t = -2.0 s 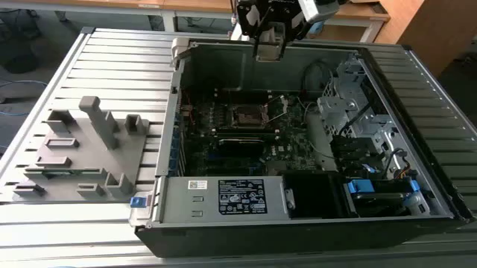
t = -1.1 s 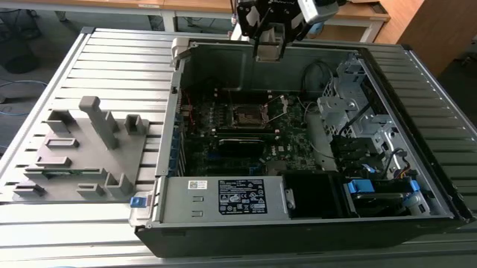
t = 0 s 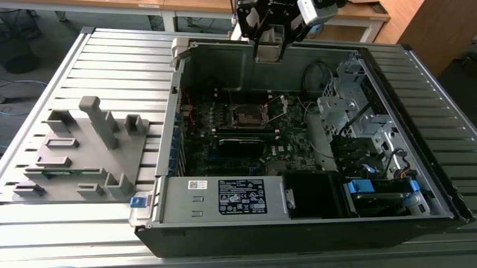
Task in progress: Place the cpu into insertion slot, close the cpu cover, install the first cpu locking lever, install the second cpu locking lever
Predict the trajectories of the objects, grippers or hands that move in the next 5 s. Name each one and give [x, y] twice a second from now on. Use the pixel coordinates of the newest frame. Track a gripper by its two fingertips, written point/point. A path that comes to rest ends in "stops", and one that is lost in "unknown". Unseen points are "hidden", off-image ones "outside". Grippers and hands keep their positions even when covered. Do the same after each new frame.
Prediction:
silver cpu chip: [268, 54] [268, 55] [268, 55] [268, 56] [267, 57] [267, 59] [267, 61] stops
gripper: [277, 57]/[256, 57] [277, 58]/[256, 57] [277, 59]/[256, 58] [277, 59]/[255, 59] [277, 60]/[255, 60] [277, 62]/[255, 61] [276, 63]/[255, 63] [276, 64]/[255, 63] stops

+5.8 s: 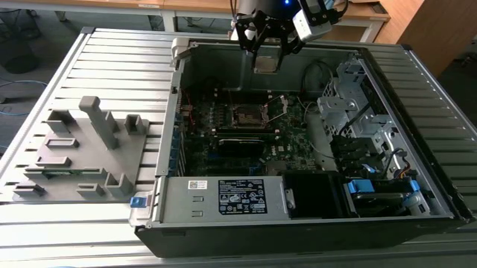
silver cpu chip: [266, 65] [266, 65] [265, 67] [265, 67] [265, 68] [265, 69] [265, 69] [264, 71] [263, 73] stops
gripper: [275, 67]/[254, 67] [275, 67]/[254, 67] [275, 70]/[254, 69] [275, 70]/[254, 70] [275, 70]/[254, 70] [275, 71]/[254, 70] [276, 72]/[255, 70] [276, 73]/[255, 70] [275, 74]/[254, 71] [273, 77]/[252, 75] [271, 81]/[250, 78]

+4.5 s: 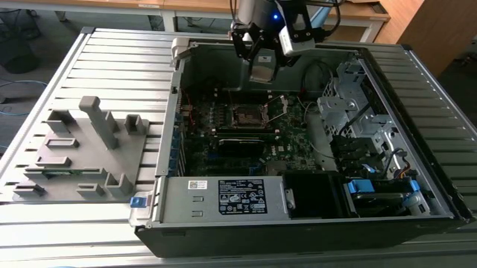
silver cpu chip: [262, 74] [261, 75] [260, 76] [260, 77] [259, 78] [258, 80] [258, 80] [258, 80] [258, 80] [257, 82] [255, 84]
gripper: [273, 77]/[252, 75] [271, 81]/[250, 78] [270, 81]/[250, 78] [270, 81]/[250, 78] [270, 81]/[250, 78] [269, 83]/[250, 80] [269, 84]/[249, 80] [269, 84]/[249, 81] [269, 84]/[249, 81] [268, 85]/[248, 82] [267, 87]/[247, 84]

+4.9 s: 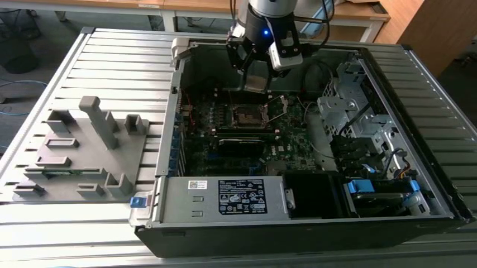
gripper: [267, 87]/[247, 84] [267, 87]/[247, 84] [267, 88]/[247, 85] [266, 90]/[247, 86] [265, 92]/[246, 88] [265, 94]/[246, 89] [265, 94]/[246, 89] [265, 94]/[246, 89] [265, 95]/[247, 89] stops

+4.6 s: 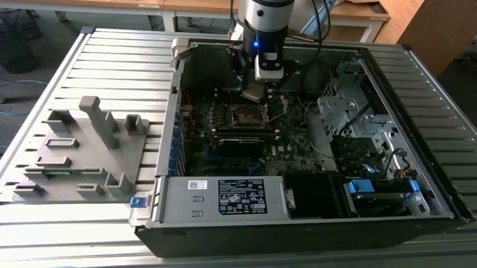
gripper: [265, 97]/[248, 90] [265, 98]/[248, 91] [265, 100]/[249, 91] [265, 101]/[250, 92] [265, 102]/[251, 92] [265, 103]/[252, 92] [265, 104]/[253, 92] [265, 104]/[254, 92] stops

